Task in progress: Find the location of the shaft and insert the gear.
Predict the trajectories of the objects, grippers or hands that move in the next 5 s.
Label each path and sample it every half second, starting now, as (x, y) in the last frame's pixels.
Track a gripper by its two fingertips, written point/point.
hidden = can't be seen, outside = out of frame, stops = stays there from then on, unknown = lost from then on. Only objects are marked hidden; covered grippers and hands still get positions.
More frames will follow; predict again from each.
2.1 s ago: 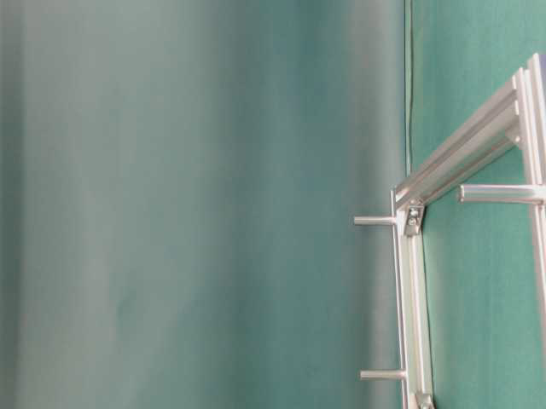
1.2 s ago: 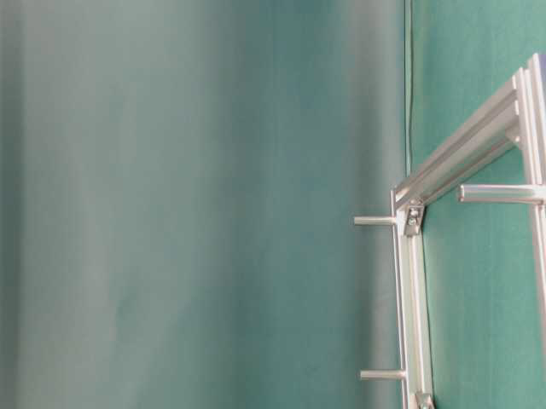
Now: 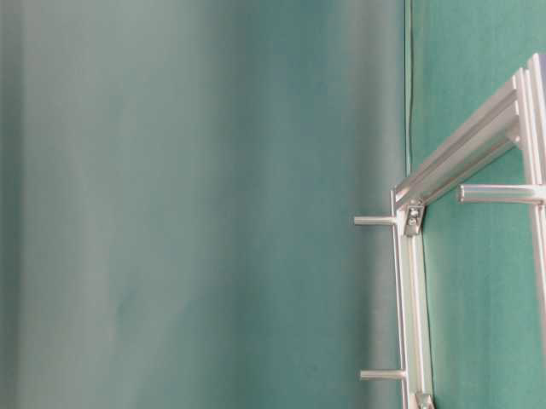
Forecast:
blue plastic gear: hidden hidden hidden hidden hidden hidden hidden hidden (444, 22) (437, 106) (456, 126)
black robot gripper: outside outside outside outside outside outside outside outside outside (435, 95)/(416, 112) (456, 122)/(435, 130)

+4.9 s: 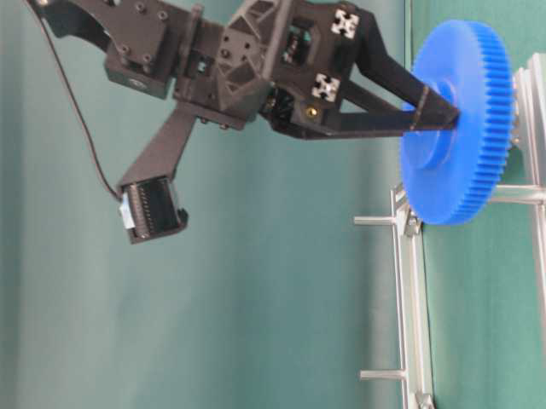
blue plastic gear: (456, 122) (453, 144) (461, 190) (453, 200) (445, 210) (443, 187) (456, 193) (461, 193) (462, 195) (462, 199) (478, 199)
black robot gripper: (456, 118)/(436, 126) (452, 141)/(433, 148) (460, 190)/(440, 192) (451, 202)/(432, 202) (442, 214)/(423, 211) (442, 186)/(423, 189) (456, 193)/(435, 195) (461, 194)/(440, 195) (461, 199)/(440, 198) (461, 204)/(440, 201) (473, 203)/(453, 200)

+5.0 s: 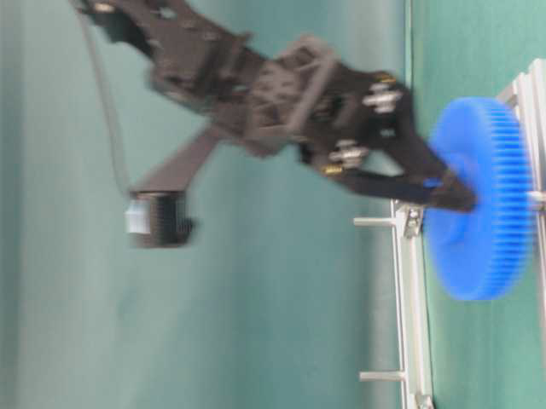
blue plastic gear: (479, 199) (527, 150) stops
aluminium frame with shafts: (467, 281) (469, 257) stops
black robot gripper: (473, 203)/(454, 200) (536, 150)/(509, 154) (537, 150)/(509, 153) (537, 151)/(506, 155) (500, 152)/(471, 155) (434, 153)/(414, 155) (368, 154)/(356, 155) (275, 94)/(271, 74) (238, 53)/(242, 37) (274, 20)/(282, 16) outside

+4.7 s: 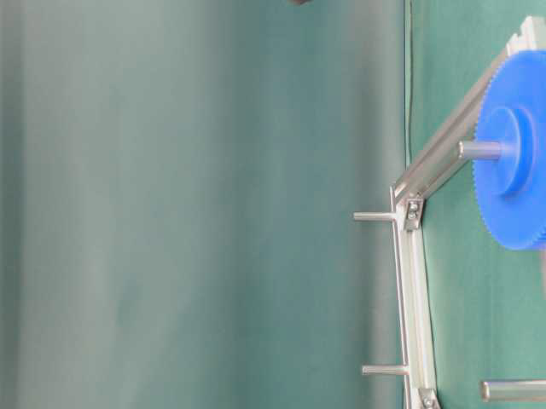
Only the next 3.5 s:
black robot gripper: (300, 3)/(309, 0) outside outside outside outside outside outside (314, 12)/(322, 8)

